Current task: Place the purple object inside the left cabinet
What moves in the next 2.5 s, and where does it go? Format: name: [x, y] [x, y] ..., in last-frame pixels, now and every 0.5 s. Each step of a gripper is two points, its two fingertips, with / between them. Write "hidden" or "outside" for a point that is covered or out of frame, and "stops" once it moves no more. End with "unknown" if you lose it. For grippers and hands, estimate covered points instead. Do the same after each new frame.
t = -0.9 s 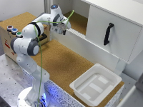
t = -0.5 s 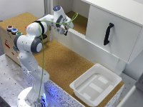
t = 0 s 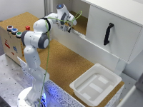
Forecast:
gripper: [72, 24]/[69, 22] [73, 23]/[71, 22] [73, 23]/[70, 21] [73, 22]/[67, 20] [67, 22]/[61, 20] [59, 23]/[52, 23]

